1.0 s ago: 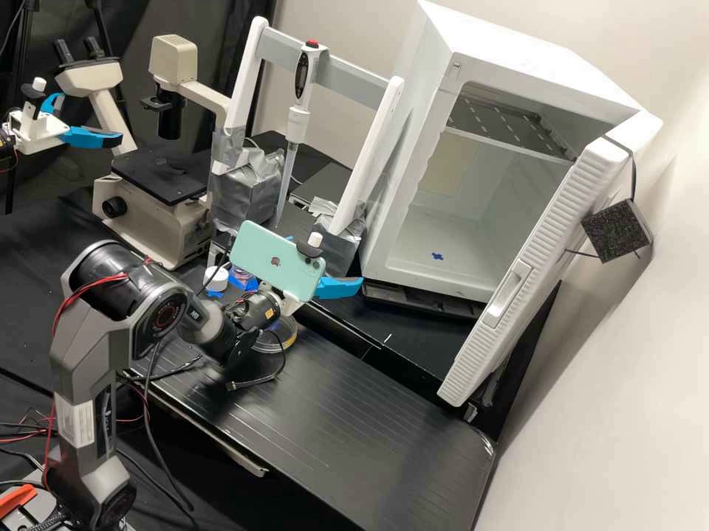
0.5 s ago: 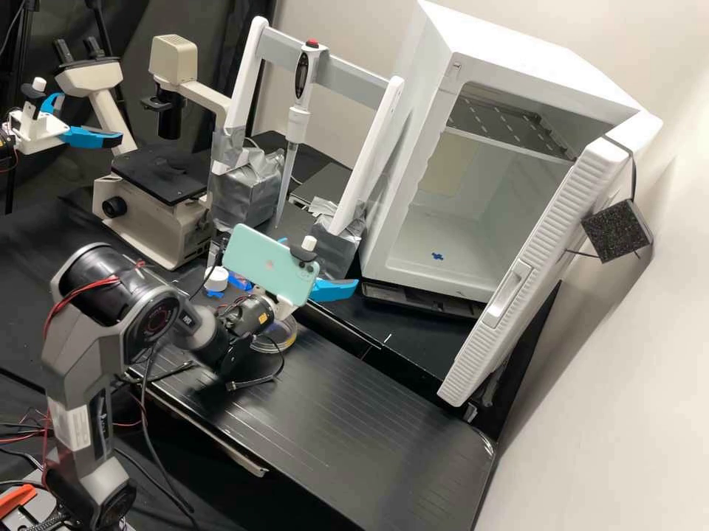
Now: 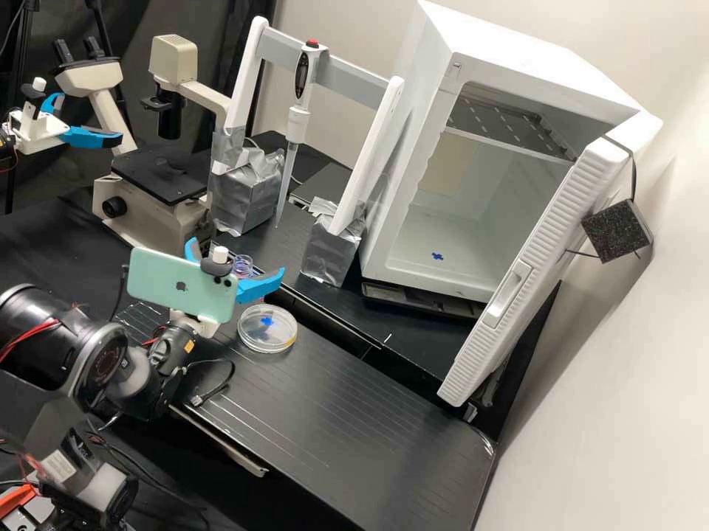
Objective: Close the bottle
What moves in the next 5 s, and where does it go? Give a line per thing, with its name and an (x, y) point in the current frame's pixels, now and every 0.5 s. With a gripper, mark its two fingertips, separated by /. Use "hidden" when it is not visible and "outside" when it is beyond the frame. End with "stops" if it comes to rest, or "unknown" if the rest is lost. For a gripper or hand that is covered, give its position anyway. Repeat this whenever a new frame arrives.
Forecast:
white bottle cap: hidden (216, 279) (216, 279) (216, 279) (216, 279) (216, 279) (216, 279) (217, 278) (218, 277) (221, 272) (227, 257)
robot's right gripper: (280, 275)/(193, 244) (266, 286)/(178, 260) (269, 286)/(183, 261) (263, 277)/(174, 255) (229, 264)/(212, 260) (224, 268)/(206, 264) (238, 267)/(221, 262) (232, 268)/(215, 263) (231, 268)/(214, 263) (235, 265)/(218, 259) (238, 241)/(220, 235)

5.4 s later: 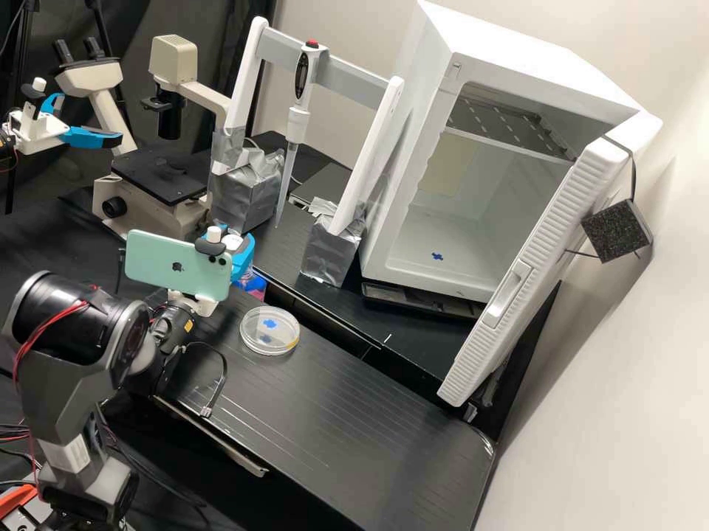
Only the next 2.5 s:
white bottle cap: (233, 244) (237, 249) (240, 253) (243, 255) (244, 258) (244, 261)
robot's right gripper: (245, 238)/(228, 233) (250, 245)/(234, 239) (252, 248)/(236, 243) (256, 248)/(240, 242) (285, 263)/(204, 235) (299, 266)/(216, 232)

